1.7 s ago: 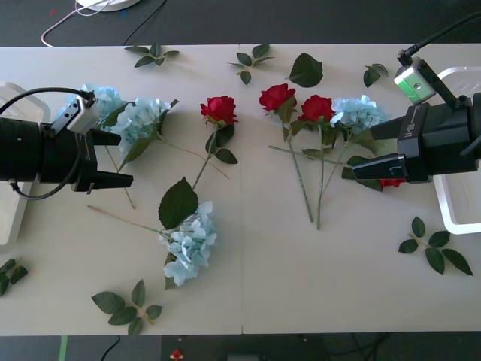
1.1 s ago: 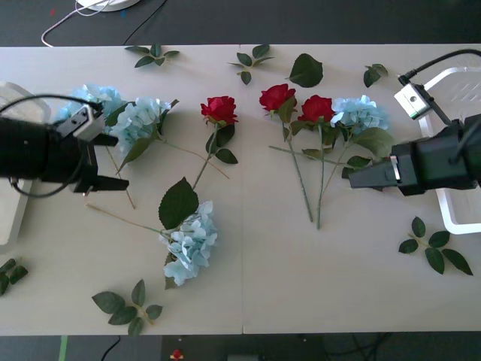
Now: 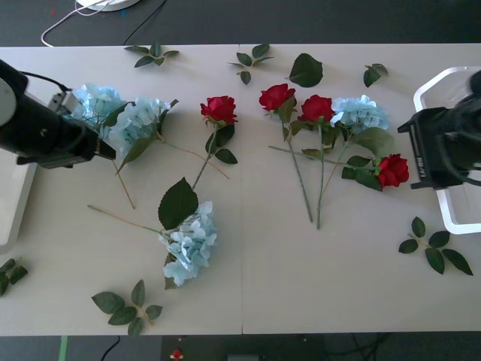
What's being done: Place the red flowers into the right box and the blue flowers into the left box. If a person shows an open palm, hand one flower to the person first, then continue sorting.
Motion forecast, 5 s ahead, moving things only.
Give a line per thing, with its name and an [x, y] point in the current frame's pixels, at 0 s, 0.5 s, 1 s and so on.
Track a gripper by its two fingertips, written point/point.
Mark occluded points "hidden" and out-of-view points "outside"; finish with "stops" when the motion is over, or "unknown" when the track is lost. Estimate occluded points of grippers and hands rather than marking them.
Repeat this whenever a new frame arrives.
blue hydrangea: [98, 126] [98, 126] [98, 126] [98, 126] [98, 126] [98, 124] [92, 102] [84, 69] hidden hidden hidden
red rose: [359, 168] [359, 168] [359, 168] [359, 168] [359, 168] [358, 168] [367, 161] [382, 152] hidden hidden hidden
left gripper: [115, 155]/[96, 152] [113, 150]/[91, 151] [110, 145]/[86, 151] [119, 151]/[91, 157] [129, 162]/[102, 165] [114, 160]/[107, 160] [103, 139]/[98, 140] [96, 113]/[90, 114] outside outside outside
right gripper: [398, 130]/[411, 187] [379, 136]/[384, 183] [361, 142]/[358, 180] [351, 148]/[346, 177] [347, 153]/[344, 172] [345, 158]/[344, 163] [354, 151]/[353, 156] [368, 140]/[368, 144] outside outside outside

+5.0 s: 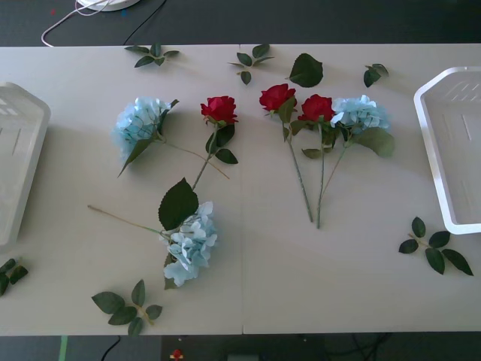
blue hydrangea: [152, 132] [152, 132] [152, 132] [152, 132] [152, 132] [152, 132] [152, 132] [152, 132] [152, 132] [157, 130] [157, 111]
blue hydrangea: [358, 135] [358, 135] [358, 135] [358, 135] [358, 135] [358, 135] [358, 135] [358, 135] [360, 136] [361, 136] [359, 119]
left gripper: outside outside outside outside [135, 83]/[94, 114] [163, 98]/[123, 127] [183, 111]/[145, 140] [195, 119]/[158, 149] [192, 130]/[165, 153] [180, 143]/[170, 151] [171, 134]/[166, 138]
right gripper: outside outside outside [446, 135]/[478, 147] [396, 145]/[428, 157] [347, 145]/[376, 162] [336, 142]/[364, 163] [333, 142]/[358, 163] [335, 144]/[353, 160] [340, 148]/[348, 154] [341, 133]/[345, 136]

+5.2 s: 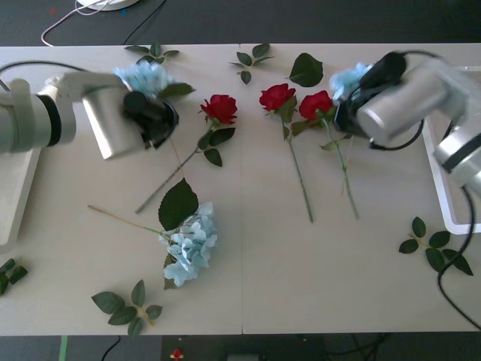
blue hydrangea: [358, 107] [351, 104] [344, 101] [337, 98] [342, 94] [348, 90] [351, 88] stops
red rose: [324, 135] [318, 140] [312, 145] [306, 150] stops
right gripper: [340, 122]/[344, 126] [337, 111]/[341, 116] [334, 101]/[338, 106] [331, 90]/[334, 96] [338, 87]/[348, 108] [346, 83]/[362, 119] [345, 70]/[366, 117] [340, 54]/[367, 100] [352, 63]/[375, 82] [375, 82]/[392, 87] [396, 87]/[410, 79]

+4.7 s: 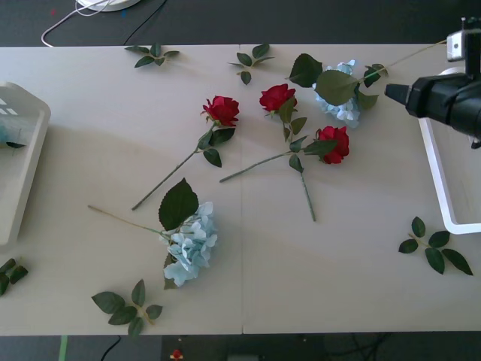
blue hydrangea: [174, 232] [174, 232] [174, 232] [174, 232] [174, 232] [174, 232] [174, 232] [174, 232] [174, 232] [175, 229] [181, 197]
blue hydrangea: [351, 88] [351, 88] [351, 88] [351, 88] [351, 88] [351, 88] [353, 88] [361, 86] [369, 86] [366, 88] [366, 89]
red rose: [305, 150] [305, 150] [305, 150] [305, 150] [302, 151] [295, 152] [289, 153] stops
left gripper: outside outside outside [37, 96]/[47, 133] [84, 136]/[96, 177] [122, 176]/[130, 216] [151, 208]/[155, 248] [143, 209]/[148, 248] [146, 213]/[151, 244] [156, 223]/[158, 228] [160, 207]/[162, 211]
right gripper: [385, 90]/[402, 96] [403, 84]/[415, 69] [421, 56]/[439, 45] [438, 28]/[467, 42] [430, 45]/[459, 59] [390, 55]/[419, 70] [359, 60]/[387, 79] [369, 49]/[390, 81] [380, 55]/[392, 84] [377, 68]/[382, 83] [377, 74]/[379, 79]

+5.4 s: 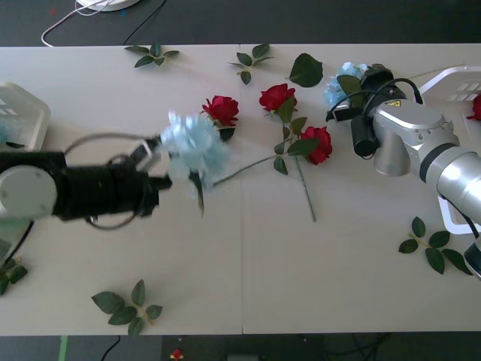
blue hydrangea: [182, 159] [141, 48] [38, 14] hidden hidden hidden hidden hidden [18, 144] stops
blue hydrangea: [363, 89] [368, 69] [412, 51] [448, 62] [370, 109] [235, 94] [223, 95] [210, 97] [198, 98] stops
left gripper: [170, 179]/[171, 184] [130, 80]/[130, 85] outside outside outside outside outside outside outside outside outside
right gripper: [377, 74]/[379, 78] [382, 54]/[385, 59] [421, 64]/[425, 68] [460, 101]/[463, 105] [368, 147]/[371, 143] [242, 132]/[246, 129] [228, 134]/[231, 131] [214, 136]/[217, 133] [200, 138]/[203, 135] stops

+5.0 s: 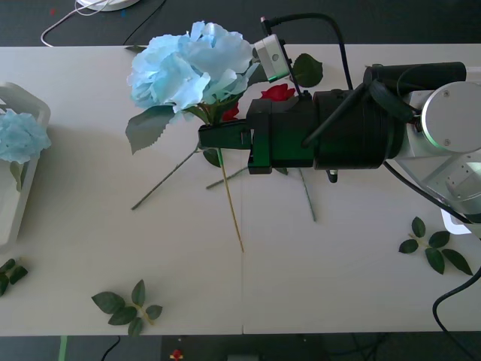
blue hydrangea: [195, 96] [195, 96] [195, 96] [195, 96] [195, 96] [194, 96] [194, 96] [195, 95] [196, 92] [196, 87] [166, 69]
left gripper: outside [92, 143]/[75, 146] [165, 180]/[138, 184] [206, 198]/[181, 206] [232, 192]/[220, 205] [245, 189]/[245, 205] [247, 190]/[252, 203] [249, 189]/[251, 197] [249, 191]/[250, 194] [249, 190]/[250, 193] [221, 174]/[222, 178]
right gripper: [198, 137]/[201, 133] [198, 137]/[201, 133] [198, 137]/[201, 133] [197, 138]/[200, 135] [197, 138]/[200, 135] [197, 138]/[200, 135] [197, 138]/[200, 135] [198, 138]/[201, 134] [196, 141]/[203, 131] [190, 148]/[208, 125] [189, 150]/[207, 125]

